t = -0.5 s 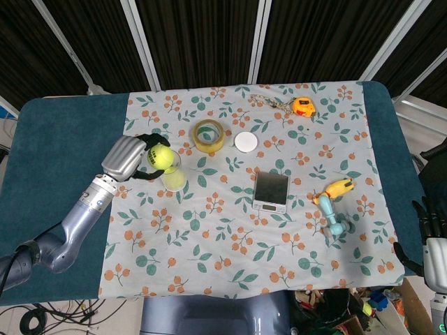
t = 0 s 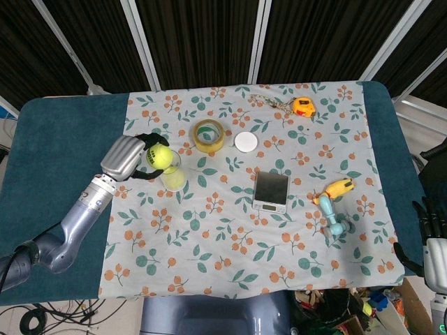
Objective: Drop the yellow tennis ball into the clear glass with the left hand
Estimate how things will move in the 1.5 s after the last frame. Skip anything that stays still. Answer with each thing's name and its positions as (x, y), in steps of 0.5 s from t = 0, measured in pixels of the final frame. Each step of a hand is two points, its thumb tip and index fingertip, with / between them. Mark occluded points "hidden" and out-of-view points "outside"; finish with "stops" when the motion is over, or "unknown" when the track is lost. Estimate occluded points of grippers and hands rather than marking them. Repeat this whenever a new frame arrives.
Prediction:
yellow tennis ball: (160, 156) (159, 156) (160, 158) (168, 168)
left hand: (163, 170)/(168, 145) (162, 170)/(168, 145) (163, 172)/(170, 146) (164, 179)/(175, 137)

